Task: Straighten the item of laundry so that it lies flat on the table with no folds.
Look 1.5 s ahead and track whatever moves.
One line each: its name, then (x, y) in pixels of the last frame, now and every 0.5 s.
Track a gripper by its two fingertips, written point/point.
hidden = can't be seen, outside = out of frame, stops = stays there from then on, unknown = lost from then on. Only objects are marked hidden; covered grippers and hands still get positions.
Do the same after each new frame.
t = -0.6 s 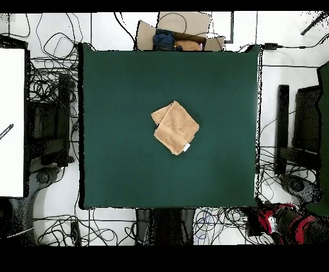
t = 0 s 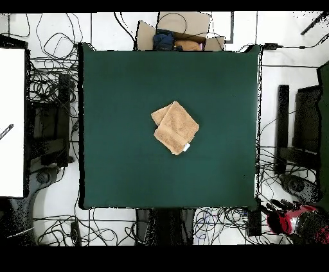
gripper: (266, 204)/(277, 200) (265, 199)/(275, 195) (263, 200)/(274, 195) (255, 188)/(265, 183)

